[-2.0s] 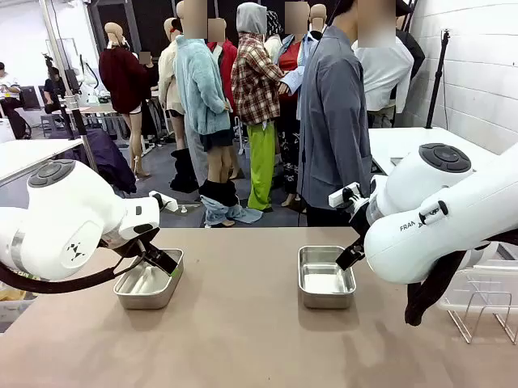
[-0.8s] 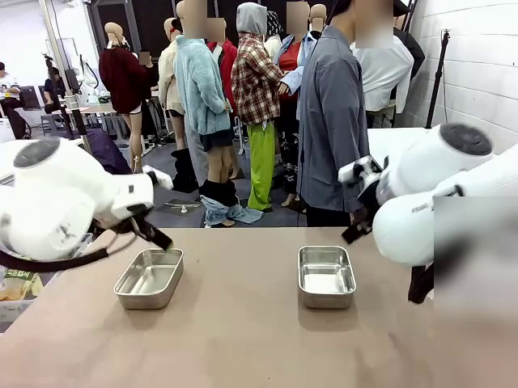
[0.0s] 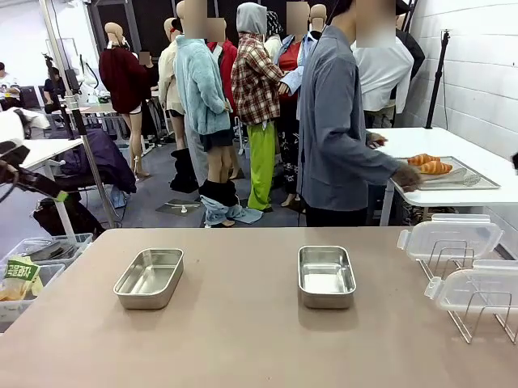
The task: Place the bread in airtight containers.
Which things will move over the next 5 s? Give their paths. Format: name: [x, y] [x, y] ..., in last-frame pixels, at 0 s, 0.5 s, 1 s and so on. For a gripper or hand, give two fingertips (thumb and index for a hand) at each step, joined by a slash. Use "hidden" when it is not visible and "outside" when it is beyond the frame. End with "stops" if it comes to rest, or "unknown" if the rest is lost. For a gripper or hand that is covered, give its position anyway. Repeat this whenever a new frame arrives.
metal baking tray: [442, 173] [442, 173] [415, 165] [365, 167] [287, 172] [248, 182] [242, 187] [244, 189] [250, 188] stops
golden croissant: [434, 168] hidden [412, 158] [360, 160] [285, 167] [252, 177] [248, 182] [250, 185] [256, 183] [261, 182] [260, 183]
golden croissant: [423, 160] hidden [412, 152] [381, 155] [318, 165] [287, 175] [283, 181] [285, 183] [291, 182] stops
metal tongs: [449, 179] [449, 179] [421, 170] [325, 166] [242, 168] [208, 176] [203, 180] [206, 182] [212, 181] stops
hand on the left: [422, 179]/[418, 188] [460, 179]/[461, 189] [427, 159]/[422, 178] [325, 153]/[317, 174] [238, 156]/[224, 176] [203, 166]/[190, 183] [198, 170]/[184, 187] [201, 172]/[186, 189] [206, 171]/[192, 188] stops
hand on the right: [387, 140]/[383, 145] [426, 144]/[421, 149] [415, 133]/[410, 146] [403, 133]/[404, 150] [341, 143]/[348, 166] [312, 170]/[318, 180] [308, 175]/[313, 184] [311, 177]/[316, 186] [317, 176]/[322, 186] stops
robot's left gripper: [60, 199]/[27, 188] [50, 198]/[17, 190] [52, 198]/[18, 190] [51, 198]/[18, 190] [51, 198]/[18, 190] [51, 198]/[18, 190] [51, 198]/[18, 190] [51, 198]/[18, 190] [52, 198]/[19, 189] [105, 193]/[77, 183] [122, 210]/[94, 203]
robot's right gripper: outside outside outside outside outside outside outside outside outside [503, 140]/[460, 145] [427, 164]/[391, 168]

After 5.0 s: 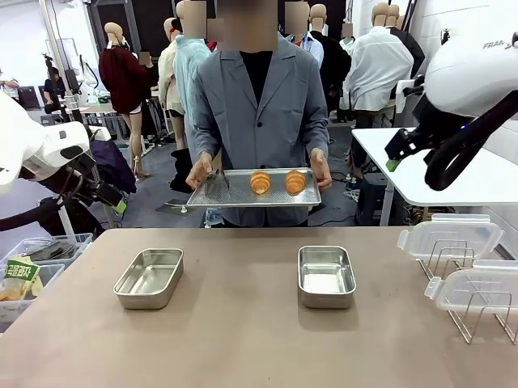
stainless steel container: [149, 279] [149, 279] [149, 279] [149, 279] [149, 279] [149, 279] [149, 279] [150, 280] [151, 281] [151, 281] [152, 269]
stainless steel container: [326, 277] [326, 277] [326, 277] [326, 277] [326, 277] [326, 277] [326, 277] [327, 277] [328, 277] [327, 276] [333, 262]
robot's left gripper: [122, 210]/[94, 203] [128, 215]/[100, 207] [144, 240]/[116, 234] [147, 249]/[118, 246] [148, 261]/[120, 257] [146, 276]/[118, 274] [143, 277]/[125, 275] [136, 282]/[132, 281] [137, 282]/[136, 282] [137, 282]/[136, 282] [139, 279]/[138, 278]
robot's right gripper: [427, 164]/[391, 168] [416, 178]/[380, 183] [364, 226]/[331, 235] [367, 241]/[334, 250] [365, 255]/[332, 263] [363, 275]/[330, 281] [357, 275]/[337, 278] [349, 281]/[346, 281] [349, 276]/[347, 276] [349, 276]/[347, 276] [351, 272]/[350, 272]

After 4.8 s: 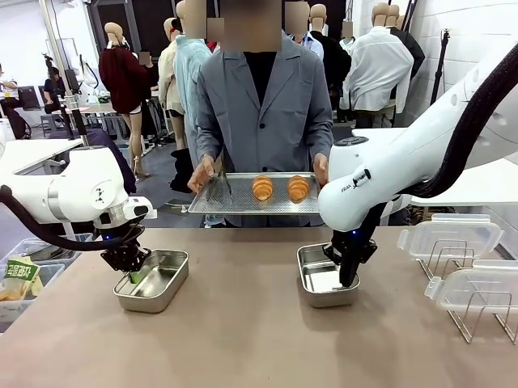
stainless steel container: [151, 281] [152, 250] [154, 235] stops
stainless steel container: [327, 276] [342, 243] [344, 228] stops
golden croissant: [262, 188] [262, 188] [261, 186] [259, 184] [256, 187] [244, 181] [204, 175] [168, 205] [156, 237] stops
golden croissant: [298, 188] [297, 188] [297, 186] [295, 184] [293, 186] [294, 188] [297, 187] [297, 186] [297, 185] [291, 183] [283, 183]
metal tongs: [219, 183] [219, 183] [217, 182] [215, 176] [232, 169] [235, 164] [201, 161] [170, 182] [169, 167] [206, 167] [207, 167]
hand on the left: [212, 175]/[198, 192] [211, 175]/[198, 192] [215, 174]/[198, 190] [221, 174]/[202, 183] [236, 166]/[220, 172] [236, 155]/[222, 162] [206, 151]/[190, 153] [183, 164]/[159, 164] [182, 157]/[158, 160] [215, 165]/[197, 169] [213, 165]/[196, 171]
hand on the right: [323, 183]/[328, 192] [324, 181]/[328, 192] [320, 182]/[324, 191] [315, 185]/[321, 190] [314, 188]/[319, 193] [315, 190]/[321, 194] [318, 189]/[323, 192] [317, 187]/[323, 190] [317, 185]/[323, 188] [312, 183]/[317, 187] [304, 183]/[309, 187]
robot's left gripper: [137, 282]/[136, 282] [139, 255]/[138, 255] [139, 238]/[138, 238] stops
robot's right gripper: [349, 276]/[347, 276] [364, 251]/[363, 250] [361, 232]/[359, 232] stops

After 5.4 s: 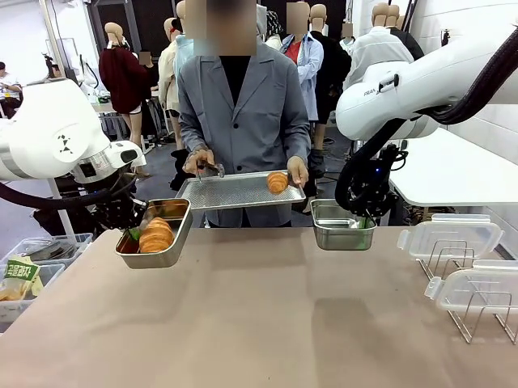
stainless steel container: [155, 234] [156, 245] [159, 267] [160, 277] stops
golden croissant: [156, 237] [158, 248] [160, 270] [161, 279] stops
golden croissant: [277, 182] [277, 182] [279, 181] [285, 182] [286, 182] [288, 182] [289, 182] [288, 182] [288, 182] [285, 184] [280, 182]
metal tongs: [207, 168] [207, 174] [208, 178] [212, 179] [214, 179] [217, 179] [218, 179] [218, 179] [218, 179] [235, 170] [258, 161]
hand on the left: [212, 165]/[195, 172] [212, 172]/[194, 178] [207, 173]/[190, 182] [200, 174]/[186, 184] [198, 177]/[188, 186] [200, 176]/[190, 185] [201, 175]/[191, 185] [208, 174]/[196, 183] [218, 173]/[205, 180] [234, 161]/[221, 169] [250, 149]/[241, 159]
hand on the right: [297, 182]/[303, 187] [297, 182]/[302, 187] [300, 183]/[305, 188] [304, 183]/[310, 188] [306, 183]/[311, 188] [307, 183]/[313, 187] [308, 183]/[314, 187] [308, 183]/[314, 187] [308, 183]/[313, 187] [305, 184]/[311, 188] [303, 186]/[309, 190]
robot's left gripper: [138, 238]/[136, 239] [139, 244]/[137, 244] [143, 276]/[142, 276] [145, 281]/[143, 281] [146, 280]/[139, 280] [139, 254]/[116, 254] [87, 233]/[51, 236] [65, 235]/[29, 240] stops

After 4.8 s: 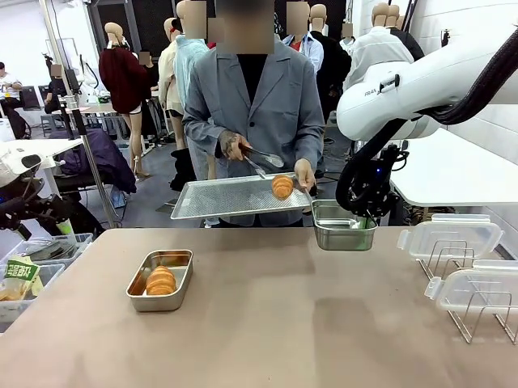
stainless steel container: [343, 225] [343, 225] [344, 225] [344, 226] [344, 226] [344, 226] [344, 226] [344, 226] [343, 229] [337, 247] [330, 263]
metal baking tray: [241, 196] [240, 195] [249, 194] [257, 193] [258, 196] [258, 190] [252, 187] [246, 185] [243, 186] [251, 185] [257, 184]
golden croissant: [282, 187] [275, 175] [304, 195] [333, 214] [330, 220] [330, 223] [330, 223] [330, 223] [329, 227] [324, 244] [318, 261]
metal tongs: [257, 159] [259, 164] [283, 174] [307, 184] [289, 179] [229, 174] [219, 176] [212, 177] [211, 178] [218, 177] [224, 177]
hand on the left: [249, 149]/[240, 159] [250, 150]/[241, 158] [273, 156]/[262, 164] [296, 162]/[282, 171] [280, 160]/[265, 168] [229, 165]/[214, 174] [215, 168]/[200, 178] [205, 171]/[190, 181] [200, 172]/[187, 181] [203, 173]/[191, 181] [207, 173]/[196, 181]
hand on the right: [303, 186]/[309, 190] [303, 186]/[309, 190] [307, 182]/[314, 187] [312, 178]/[318, 183] [314, 183]/[320, 187] [316, 181]/[321, 185] [311, 180]/[316, 184] [306, 179]/[312, 184] [304, 180]/[309, 185] [310, 179]/[315, 183] [316, 178]/[321, 183]
robot's right gripper: [365, 232]/[363, 231] [365, 232]/[363, 231] [365, 232]/[363, 231] [365, 232]/[363, 231] [365, 232]/[363, 232] [365, 232]/[363, 232] [365, 232]/[363, 232] [365, 232]/[363, 232] [365, 232]/[363, 232] [358, 247]/[357, 247] [349, 269]/[348, 269]

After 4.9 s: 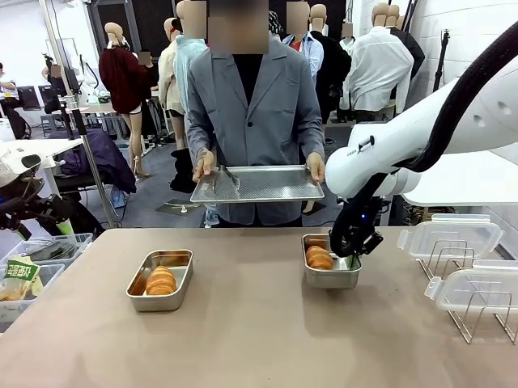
metal baking tray: [257, 184] [256, 184] [257, 185] [257, 186] [257, 186] [257, 186] [262, 186] [318, 173] [366, 170] [410, 171] [445, 172]
metal tongs: [224, 177] [223, 178] [224, 178] [224, 179] [224, 179] [224, 179] [228, 179] [289, 172] [350, 173] [406, 175] [452, 177]
hand on the left: [207, 173]/[196, 181] [207, 174]/[196, 181] [208, 175]/[197, 181] [208, 175]/[197, 182] [208, 175]/[197, 182] [207, 175]/[196, 182] [211, 173]/[200, 183] [274, 162]/[267, 180] [339, 165]/[334, 183] [402, 171]/[398, 187] [452, 176]/[449, 190]
hand on the right: [316, 178]/[321, 183] [316, 178]/[321, 183] [316, 179]/[322, 183] [316, 180]/[322, 184] [316, 180]/[321, 185] [315, 181]/[321, 185] [319, 178]/[324, 184] [344, 155]/[352, 163] [375, 149]/[380, 157] [406, 148]/[407, 156] [431, 147]/[428, 154]
robot's right gripper: [351, 266]/[350, 266] [346, 271]/[343, 271] [359, 261]/[337, 259] [409, 207]/[371, 207] [500, 194]/[456, 198] [507, 197]/[463, 201] stops

